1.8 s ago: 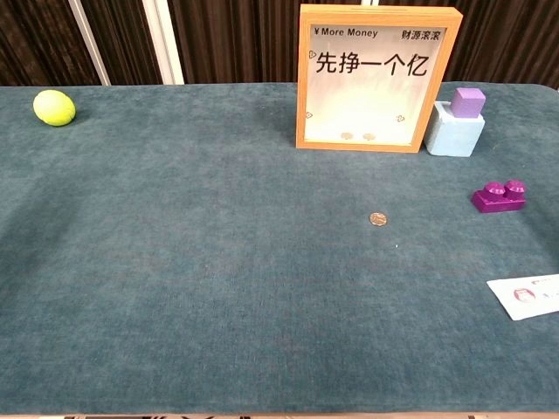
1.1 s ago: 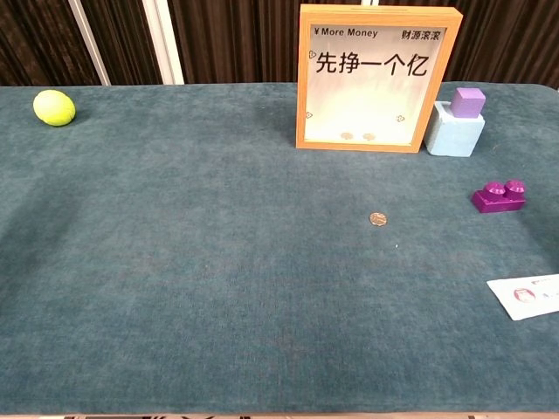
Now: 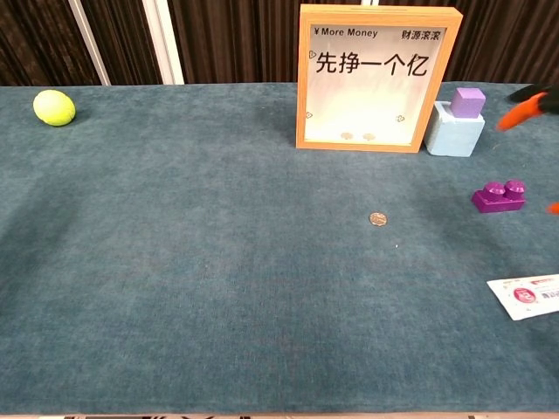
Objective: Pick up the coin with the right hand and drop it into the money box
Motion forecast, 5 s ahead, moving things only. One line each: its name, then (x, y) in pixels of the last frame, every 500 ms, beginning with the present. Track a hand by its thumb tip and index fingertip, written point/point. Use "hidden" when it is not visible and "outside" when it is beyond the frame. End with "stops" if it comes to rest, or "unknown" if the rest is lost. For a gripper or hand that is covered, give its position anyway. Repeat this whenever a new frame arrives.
small copper coin: (378, 219) (378, 219) (378, 219) (378, 219) (378, 219) (378, 219) (378, 219) (378, 218) (381, 220) (388, 223) (390, 205)
right robot hand with orange fingertips: (548, 209)/(500, 127) (480, 229)/(438, 163) (428, 239)/(394, 189) (403, 234)/(378, 199) (390, 231)/(370, 207) (391, 230)/(372, 210) (389, 233)/(371, 213) (390, 234)/(372, 215) (392, 232)/(377, 217) (387, 228)/(384, 222) (386, 209)/(387, 204)

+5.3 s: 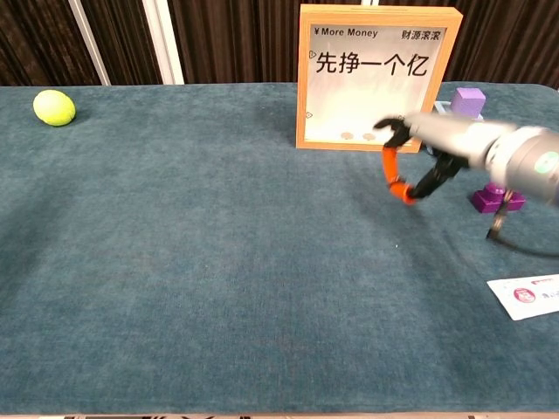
small copper coin: (396, 182) (452, 4) hidden hidden hidden hidden (368, 1) hidden (373, 3) (371, 5) (363, 57)
right robot hand with orange fingertips: (392, 186)/(393, 181) (445, 11)/(447, 3) outside outside (385, 3)/(383, 0) (372, 1)/(369, 0) (371, 2)/(368, 0) (376, 0)/(372, 0) stops

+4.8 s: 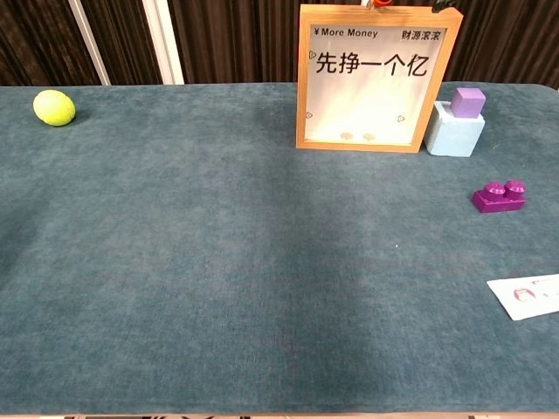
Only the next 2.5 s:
small copper coin: (370, 5) (351, 135) stops

